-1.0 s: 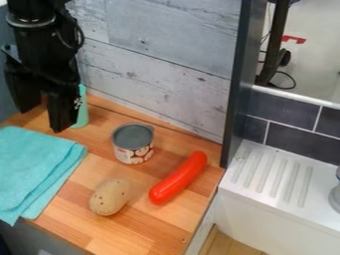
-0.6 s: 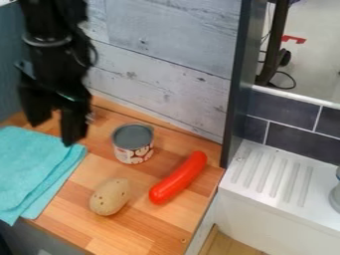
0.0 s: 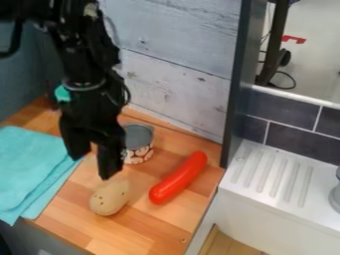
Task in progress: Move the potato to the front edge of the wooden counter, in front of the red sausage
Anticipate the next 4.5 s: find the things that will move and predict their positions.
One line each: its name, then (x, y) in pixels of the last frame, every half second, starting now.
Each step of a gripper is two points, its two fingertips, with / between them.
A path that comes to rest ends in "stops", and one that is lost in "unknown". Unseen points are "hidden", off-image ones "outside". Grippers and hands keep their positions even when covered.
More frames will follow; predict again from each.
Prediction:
tan toy potato: (110, 197) (110, 197) (109, 196) (108, 196) (126, 214) (144, 234) (136, 240) (134, 243) (135, 239) (138, 238)
black robot gripper: (79, 157)/(109, 177) (85, 175)/(112, 194) (88, 188)/(112, 203) (91, 200)/(112, 212) (109, 220)/(132, 234) (124, 239)/(150, 253) (116, 244)/(142, 253) (113, 247)/(139, 253) (114, 240)/(141, 253) (118, 184)/(148, 211)

